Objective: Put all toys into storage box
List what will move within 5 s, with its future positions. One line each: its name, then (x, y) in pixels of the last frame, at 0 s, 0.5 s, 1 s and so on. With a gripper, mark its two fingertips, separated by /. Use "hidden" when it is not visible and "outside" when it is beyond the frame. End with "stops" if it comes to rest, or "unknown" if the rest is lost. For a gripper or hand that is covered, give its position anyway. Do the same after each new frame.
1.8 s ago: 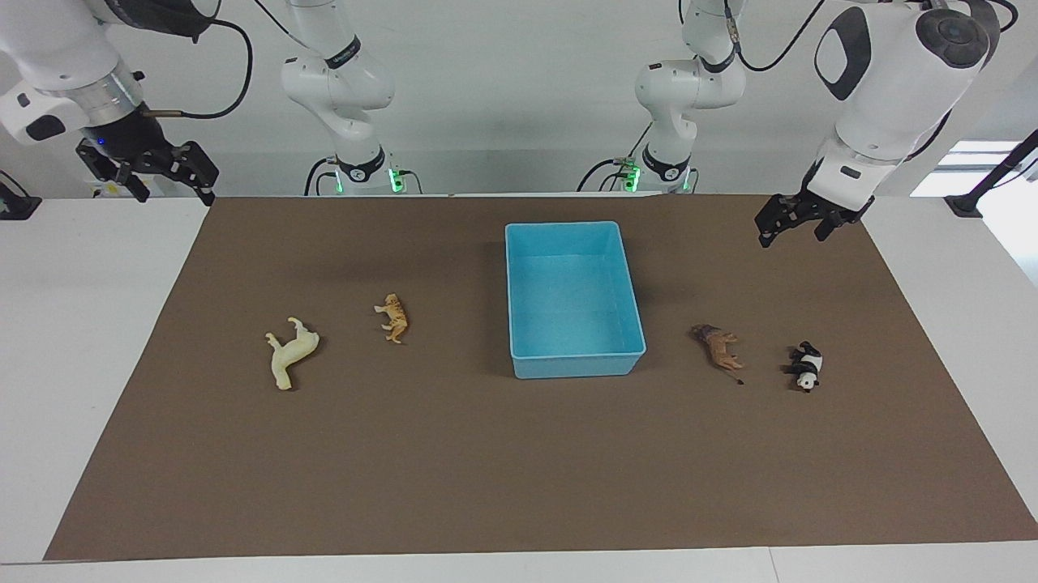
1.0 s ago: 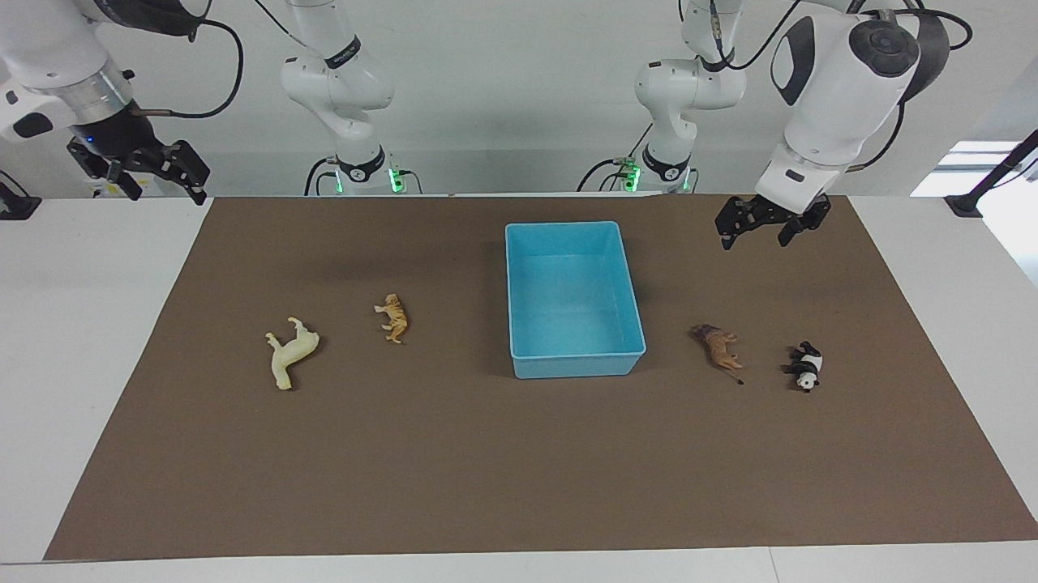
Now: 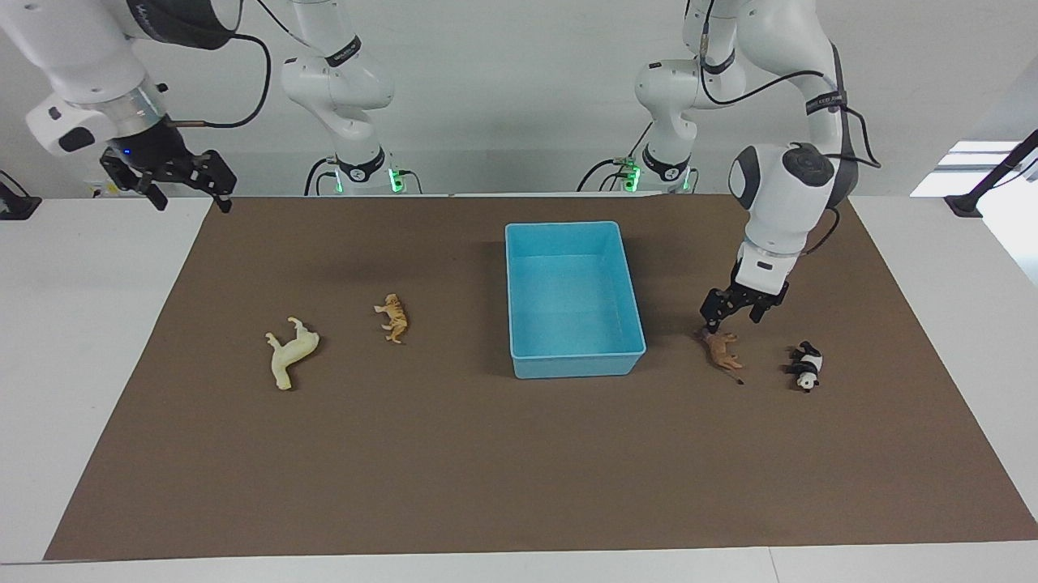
orange toy tiger: (392, 317) (392, 317) (392, 317) (392, 317) (394, 319) (395, 320) (407, 308) (495, 288) (568, 293) (577, 308) (577, 308)
brown toy lion: (719, 347) (719, 348) (729, 346) (684, 305) (616, 278) (602, 288) stops
robot's left gripper: (711, 342)/(749, 331) (701, 357)/(737, 345) (714, 356)/(728, 351) (659, 302)/(675, 294) (586, 274)/(601, 268) (655, 287)/(696, 275) (781, 312)/(829, 311) (780, 347)/(829, 350) (779, 359)/(826, 362) (789, 360)/(836, 362) (780, 361)/(825, 362)
robot's right gripper: (191, 217)/(250, 217) (319, 255)/(372, 247) (378, 290)/(422, 278) (373, 313)/(415, 299) (376, 326)/(415, 312) (390, 327)/(405, 322) (388, 315)/(405, 310) (520, 274)/(539, 270) (549, 288)/(579, 281) (461, 285)/(513, 277) (295, 313)/(349, 318)

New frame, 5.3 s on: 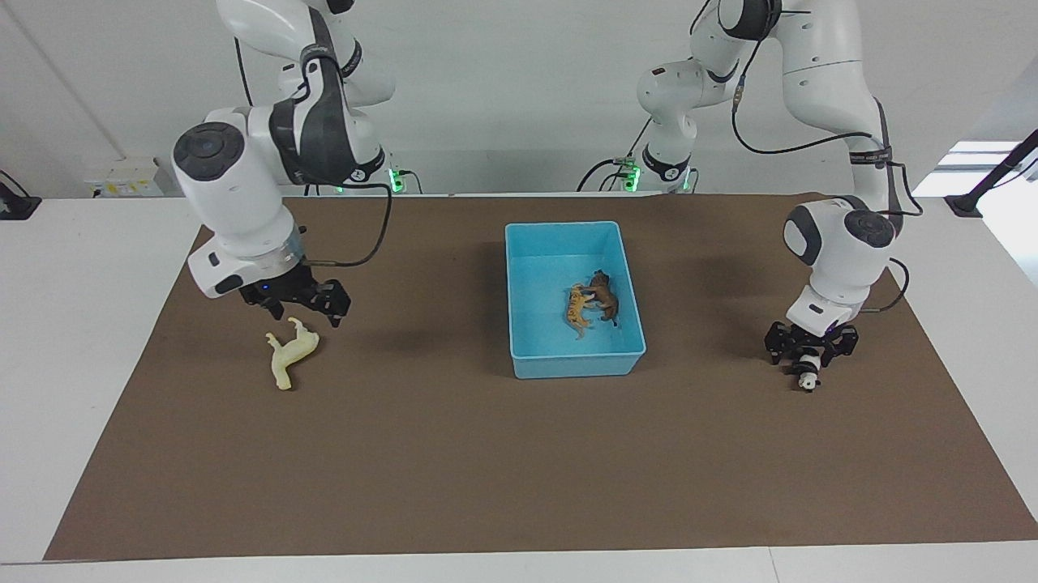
cream toy llama: (292, 351) (292, 351) (292, 351) (289, 353) (293, 357) (348, 320) (463, 279) (550, 279) (558, 296) (547, 310) (545, 313)
black and white toy panda: (806, 366) (757, 319) (642, 284) (576, 334) (565, 345) stops
robot's left gripper: (785, 365)/(813, 366) (753, 325)/(780, 321) (597, 277)/(621, 271) (598, 277)/(639, 263) (684, 247)/(731, 233) (747, 212)/(798, 204) (752, 225)/(805, 219) (754, 221)/(808, 216) (749, 216)/(803, 211) stops
robot's right gripper: (251, 316)/(297, 330) (245, 328)/(280, 346) (282, 347)/(312, 367) (285, 349)/(313, 369) (296, 359)/(308, 367) (336, 326)/(337, 327) (498, 282)/(499, 282) (561, 291)/(567, 292) (538, 276)/(581, 284) (471, 269)/(521, 278) (268, 269)/(327, 268)

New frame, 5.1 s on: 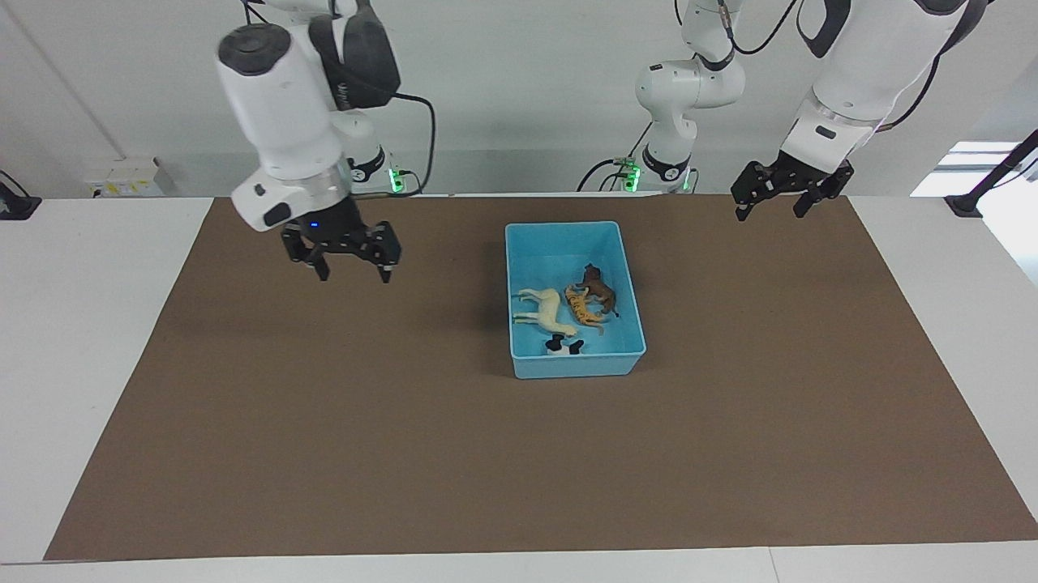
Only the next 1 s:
robot's right gripper: (252, 266)/(312, 263) (171, 231)/(231, 228) (153, 221)/(215, 225)

